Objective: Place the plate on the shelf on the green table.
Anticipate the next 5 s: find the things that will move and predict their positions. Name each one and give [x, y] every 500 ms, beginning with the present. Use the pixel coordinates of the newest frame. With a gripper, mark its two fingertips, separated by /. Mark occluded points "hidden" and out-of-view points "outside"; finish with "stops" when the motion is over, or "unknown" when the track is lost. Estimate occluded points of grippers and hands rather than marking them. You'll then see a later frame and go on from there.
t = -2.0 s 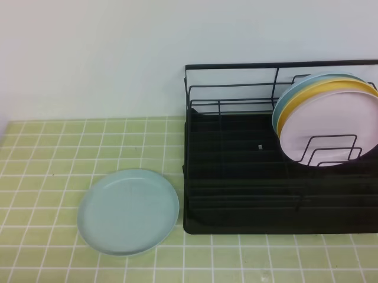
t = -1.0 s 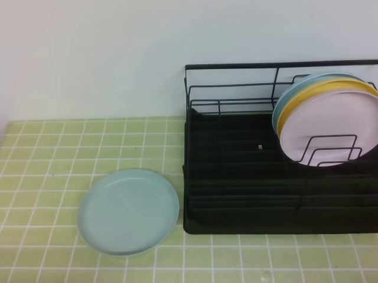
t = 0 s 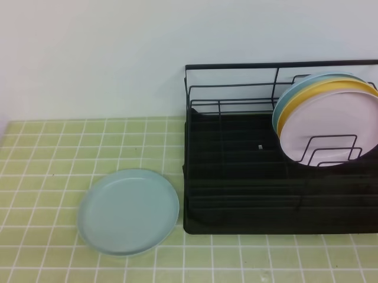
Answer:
pale green plate: [128, 212] [128, 212] [128, 212] [128, 212] [128, 212] [128, 212] [128, 212] [128, 212] [128, 212] [129, 213] [168, 153]
left gripper: outside outside outside outside outside [57, 175]/[63, 174] [79, 181]/[87, 182] [71, 177]/[100, 182] [76, 187]/[101, 191] [81, 198]/[102, 200] outside

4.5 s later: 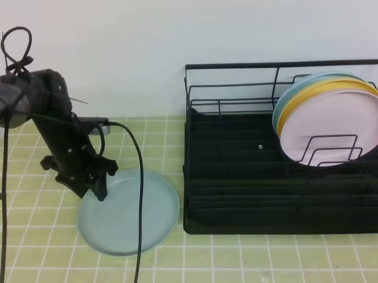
pale green plate: [129, 213] [168, 153] [206, 94] [245, 34] [363, 48] [374, 40] [373, 41] [377, 6] [361, 67] [351, 105] [349, 109]
left gripper: [81, 198]/[102, 200] outside outside outside [307, 0]/[311, 1] outside [316, 1]/[320, 5] [307, 0]/[309, 4] outside outside outside

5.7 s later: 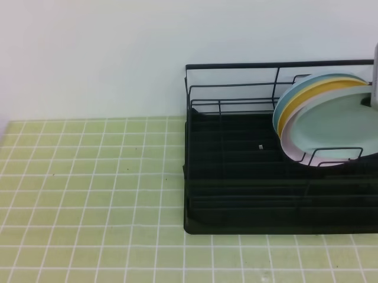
pale green plate: [343, 122] [336, 135] [334, 139] stops
left gripper: outside outside outside outside outside outside outside [2, 219]/[11, 225] [4, 232]/[12, 238] [7, 252]/[15, 258] [3, 266]/[11, 273]
right gripper: [361, 103]/[363, 97] [353, 105]/[357, 99] [350, 105]/[354, 99] [351, 107]/[356, 98] [353, 112]/[361, 96] [356, 117]/[364, 94] outside outside outside outside outside

